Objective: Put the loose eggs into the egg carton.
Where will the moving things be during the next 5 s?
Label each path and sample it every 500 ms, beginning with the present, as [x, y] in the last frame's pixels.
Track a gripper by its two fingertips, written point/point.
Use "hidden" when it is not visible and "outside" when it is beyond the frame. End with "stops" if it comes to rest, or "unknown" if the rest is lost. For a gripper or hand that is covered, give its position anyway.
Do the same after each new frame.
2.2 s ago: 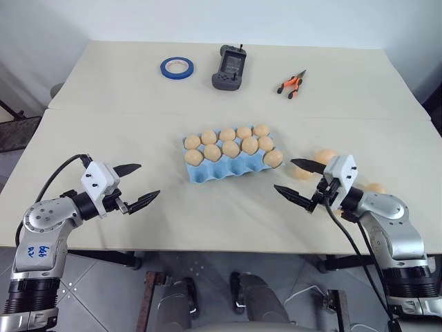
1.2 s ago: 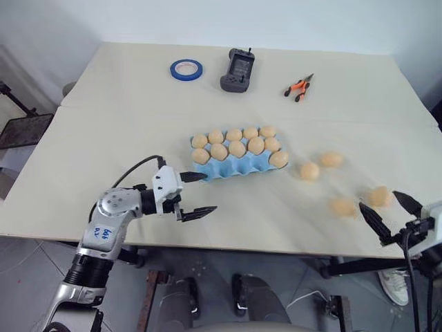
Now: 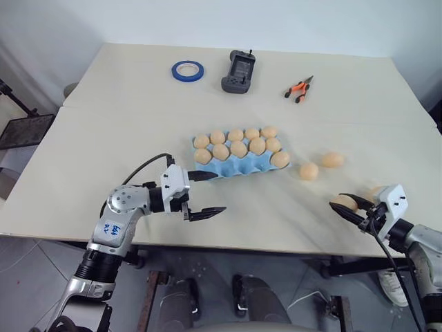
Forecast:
brown egg: [343, 204] [280, 163] [268, 158] [267, 158] [265, 158] stops
brown egg: [379, 196] [382, 196] [385, 197] [384, 198] [381, 197] [378, 194] [339, 178] [266, 157] [244, 162] stops
left gripper: [218, 176]/[227, 207] [186, 163]/[201, 190] [185, 163]/[201, 189] [205, 165]/[218, 194] [221, 168]/[230, 199] [221, 169]/[230, 200] [202, 169]/[214, 197] [175, 170]/[191, 195] [174, 169]/[191, 194] [188, 169]/[202, 196] [208, 169]/[219, 199]
right gripper: [329, 203]/[339, 194] [266, 165]/[276, 154] [261, 164]/[278, 144] [318, 189]/[345, 175] [363, 202]/[395, 195] [364, 193]/[394, 189] [321, 176]/[342, 169] [250, 160]/[265, 143] [249, 166]/[268, 144] [305, 181]/[330, 162] [333, 180]/[363, 167]

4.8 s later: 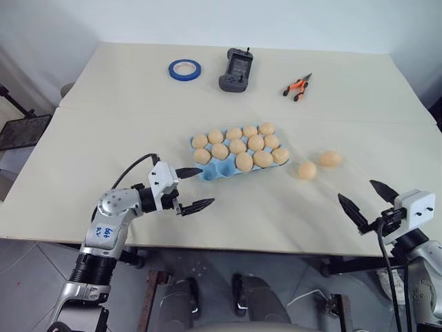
brown egg: [331, 159] [329, 158] [329, 159] [295, 126] [224, 166] stops
brown egg: [307, 171] [306, 169] [307, 170] [298, 167] hidden [307, 171] [305, 170] [305, 169] [291, 168] [256, 165] [220, 162]
left gripper: [203, 170]/[215, 199] [215, 168]/[226, 199] [211, 166]/[224, 196] [180, 168]/[197, 195] [154, 172]/[177, 194] [174, 165]/[193, 191] [203, 167]/[217, 197] [205, 166]/[218, 196] [194, 167]/[209, 195] [175, 170]/[193, 194] [155, 172]/[177, 193]
right gripper: [338, 194]/[369, 181] [325, 158]/[354, 147] [313, 159]/[333, 151] [278, 129]/[294, 117] [205, 167]/[218, 145] [267, 161]/[289, 142] [323, 183]/[354, 172] [321, 187]/[347, 175] [282, 178]/[301, 163] [244, 174]/[261, 158] [206, 170]/[221, 153]

